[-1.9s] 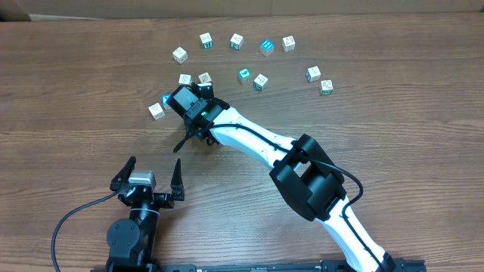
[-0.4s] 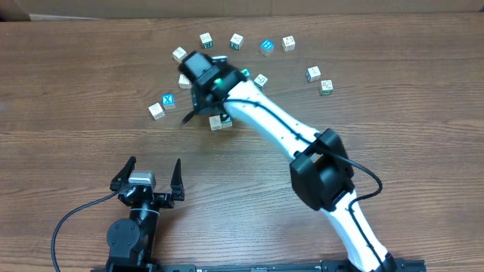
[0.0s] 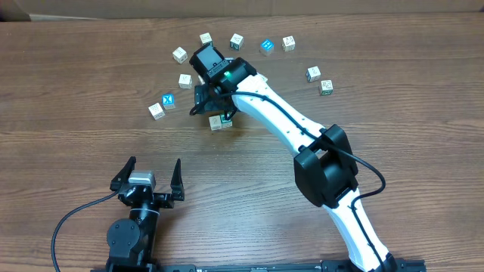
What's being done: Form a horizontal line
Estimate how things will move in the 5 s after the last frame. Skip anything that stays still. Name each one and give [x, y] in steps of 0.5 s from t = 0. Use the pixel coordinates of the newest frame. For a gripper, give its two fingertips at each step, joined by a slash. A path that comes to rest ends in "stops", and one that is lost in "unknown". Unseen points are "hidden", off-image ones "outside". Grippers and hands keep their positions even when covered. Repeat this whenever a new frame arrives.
robot's right gripper: [205, 106]/[238, 104] [209, 122]/[235, 118] [212, 119]/[230, 116] [213, 117]/[230, 118] [210, 120]/[228, 120] [210, 120]/[227, 120] [210, 121]/[228, 121] [202, 120]/[233, 121] [228, 66]/[262, 71] [360, 46]/[393, 64] [411, 59]/[440, 83]

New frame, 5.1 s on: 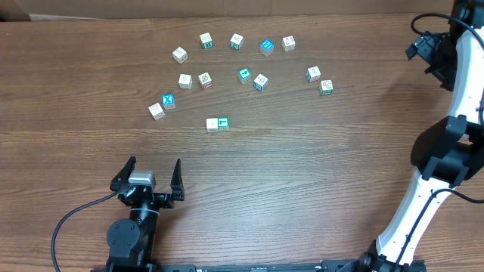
robot's left gripper: [134, 159]/[174, 160] [134, 159]/[174, 160] [134, 159]/[174, 160] [134, 159]/[175, 160] [134, 159]/[175, 160] [134, 159]/[174, 160] [134, 159]/[175, 160] [133, 157]/[173, 157] [112, 146]/[158, 143] [118, 65]/[165, 60] [167, 93]/[171, 92]

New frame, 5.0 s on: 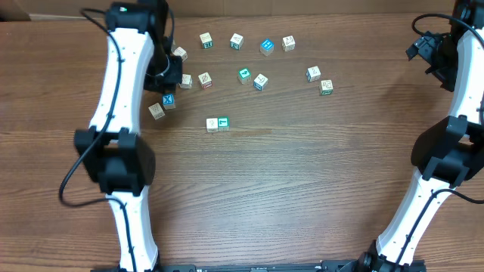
white block with blue X face: [168, 101] [168, 101] [168, 101] [168, 101] [168, 101] [168, 100] [168, 97] [166, 98] [170, 98] [182, 99] [188, 97]
robot's left gripper: [167, 93]/[171, 92] [167, 97]/[179, 96] [161, 86]/[180, 85] [160, 92]/[176, 90] [163, 99]/[177, 98] [161, 97]/[182, 94] [161, 95]/[188, 92] [160, 96]/[190, 92] [164, 96]/[187, 93] [178, 102]/[197, 100] [186, 100]/[193, 99]

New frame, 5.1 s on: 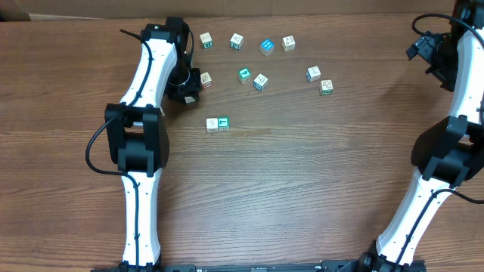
white block with blue X face: [189, 97] [188, 103] [186, 108] [186, 120] [191, 122] [195, 125] stops
robot's left gripper: [185, 100]/[197, 99] [184, 95]/[197, 92] [184, 107]/[189, 106] [185, 123]/[190, 122] [193, 124]/[198, 123] [191, 124]/[199, 123] [188, 124]/[202, 122] [188, 120]/[202, 118] [189, 117]/[200, 116] [184, 119]/[186, 118] [180, 124]/[181, 124]

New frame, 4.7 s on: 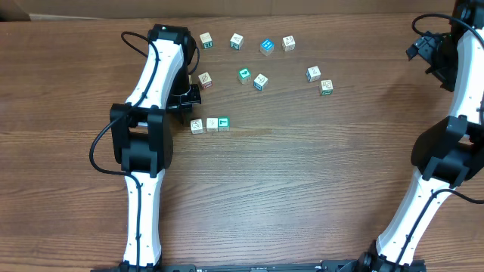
robot's left gripper: [183, 122]/[184, 122] [180, 130]/[181, 130] [183, 137]/[183, 137] [187, 135]/[187, 135] [188, 135]/[188, 135] [188, 135]/[188, 135] [186, 134]/[186, 134] [185, 120]/[185, 120] [178, 122]/[178, 122] [176, 125]/[176, 125] [176, 134]/[176, 134]

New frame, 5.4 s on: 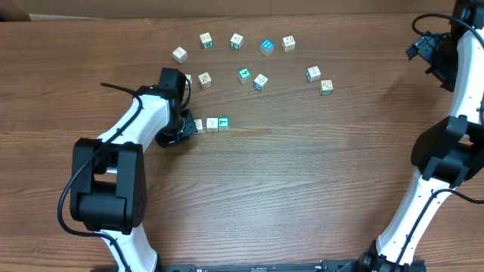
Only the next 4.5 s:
robot's left gripper: [182, 138]/[182, 138] [187, 133]/[187, 133] [186, 129]/[186, 129] [186, 131]/[186, 130] [190, 135]/[190, 135] [191, 134]/[191, 134] [192, 138]/[192, 138] [192, 138]/[192, 137] [190, 132]/[190, 132] [189, 129]/[191, 129]

